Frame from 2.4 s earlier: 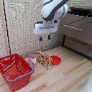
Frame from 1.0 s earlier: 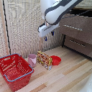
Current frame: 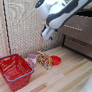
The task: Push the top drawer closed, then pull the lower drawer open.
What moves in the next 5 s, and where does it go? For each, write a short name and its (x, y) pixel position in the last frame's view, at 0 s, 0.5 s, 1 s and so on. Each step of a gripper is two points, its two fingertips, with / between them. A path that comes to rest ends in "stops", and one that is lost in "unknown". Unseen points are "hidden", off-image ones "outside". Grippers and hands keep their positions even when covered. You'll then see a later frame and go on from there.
brown fabric drawer with silver handle: (78, 26) (78, 26) (78, 26) (78, 26) (78, 25) (78, 25) (79, 25) (79, 25) (82, 24) (84, 22) (85, 21)
gripper: (57, 31)/(52, 38) (59, 29)/(55, 37) (60, 27)/(58, 35) (64, 28)/(62, 36) (70, 25)/(67, 34) (76, 26)/(72, 34) (77, 24)/(73, 33) (78, 26)/(77, 28) (82, 25)/(81, 27) (87, 23)/(87, 25) (89, 23)/(88, 25)

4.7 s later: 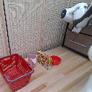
gripper: (89, 23)/(88, 24) (89, 22)/(87, 26) (91, 16)/(86, 24) (89, 15)/(84, 24) (87, 20)/(82, 28) (84, 26)/(80, 34) (81, 33)/(79, 40) (80, 37)/(78, 44) (81, 39)/(79, 45) (81, 40)/(78, 46) (80, 43)/(79, 46)

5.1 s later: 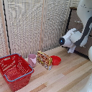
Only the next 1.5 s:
brown fabric drawer with silver handle: (79, 43) (79, 44) (77, 45) (75, 47)
gripper: (80, 43)/(79, 46) (78, 44)/(78, 45) (74, 45)/(74, 46) (70, 48)/(69, 49)

